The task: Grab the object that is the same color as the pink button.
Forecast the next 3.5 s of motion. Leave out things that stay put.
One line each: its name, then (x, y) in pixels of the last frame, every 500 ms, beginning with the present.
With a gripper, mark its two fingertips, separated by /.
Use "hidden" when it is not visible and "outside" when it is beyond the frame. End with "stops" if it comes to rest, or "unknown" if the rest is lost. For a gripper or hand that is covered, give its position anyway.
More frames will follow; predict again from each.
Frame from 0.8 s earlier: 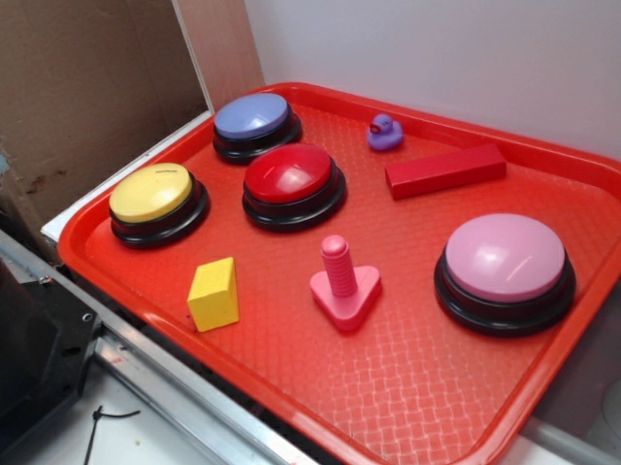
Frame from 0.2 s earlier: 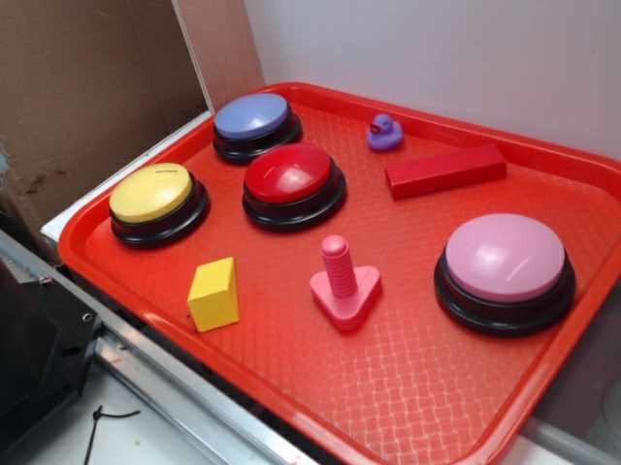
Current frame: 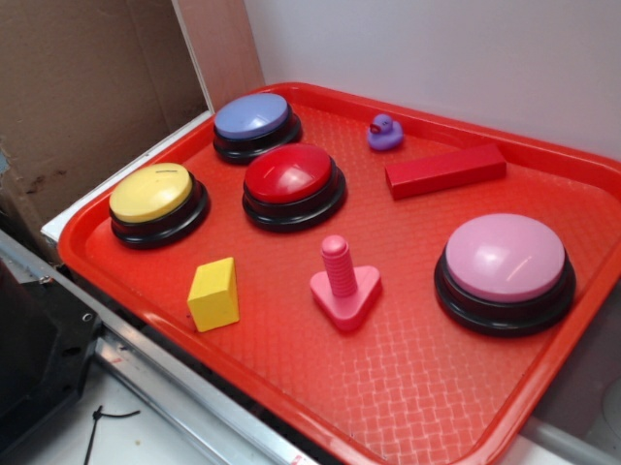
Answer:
pink toy screw: (344, 286) (344, 286) (344, 286) (344, 286) (344, 286) (346, 285) (351, 282) (347, 268)
black robot gripper: outside outside (221, 240)/(222, 184) (237, 233)/(235, 178) (286, 226)/(279, 172) (323, 279)/(326, 224) (349, 299)/(351, 249) (343, 289)/(344, 261)

